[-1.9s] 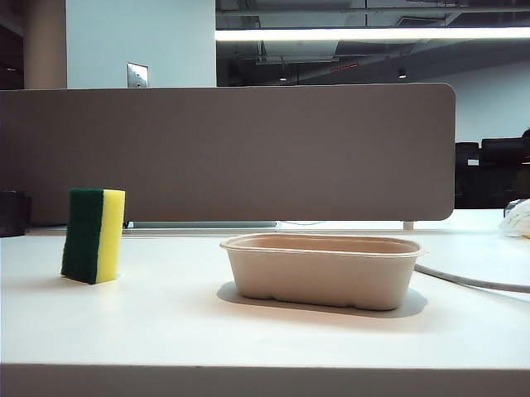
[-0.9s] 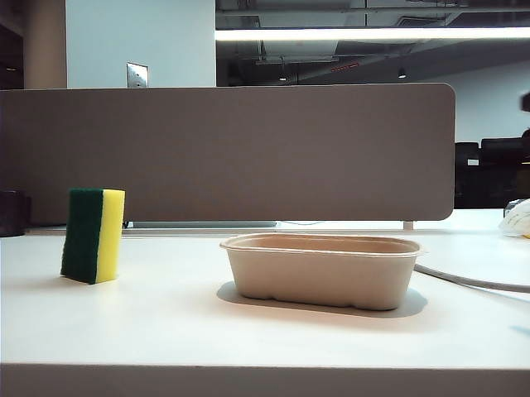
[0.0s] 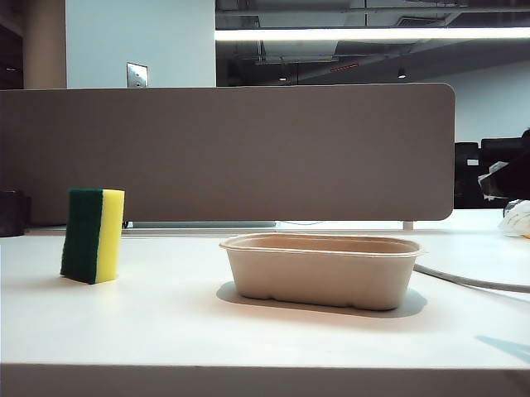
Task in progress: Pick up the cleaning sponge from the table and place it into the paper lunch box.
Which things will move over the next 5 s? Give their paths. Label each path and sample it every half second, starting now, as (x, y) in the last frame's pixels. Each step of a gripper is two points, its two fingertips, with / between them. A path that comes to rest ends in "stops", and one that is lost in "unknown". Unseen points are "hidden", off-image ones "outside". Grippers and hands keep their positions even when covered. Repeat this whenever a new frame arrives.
yellow and green sponge: (93, 236) (93, 236) (93, 236) (93, 236) (93, 236) (93, 236) (93, 236) (91, 235) (131, 193) (268, 108) (309, 193)
robot's left gripper: outside outside outside outside outside outside/(36, 47) (37, 201)/(106, 176) (71, 225)/(135, 207) (118, 224)/(123, 222) (274, 119)/(276, 115) (318, 210)/(322, 207)

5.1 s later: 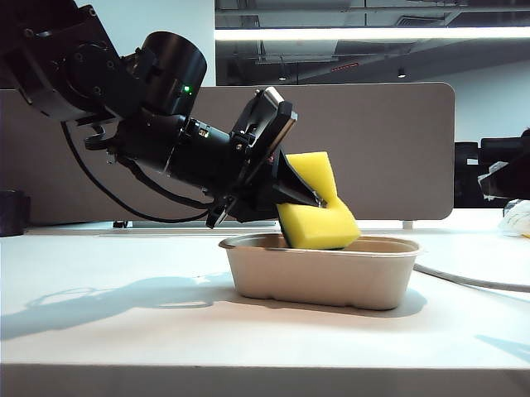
yellow and green sponge: (315, 203) (298, 236) stops
robot's left gripper: (319, 210)/(323, 207) (307, 227)/(352, 183) (307, 129)/(347, 72) outside outside outside outside outside outside outside outside

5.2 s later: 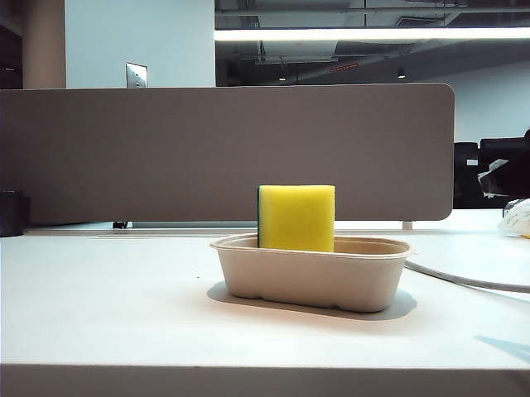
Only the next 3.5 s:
robot's right gripper: (478, 185)/(478, 185) (478, 185)/(478, 185) (478, 185)/(478, 185) (478, 185)/(478, 185) (506, 166)/(506, 166) outside outside outside

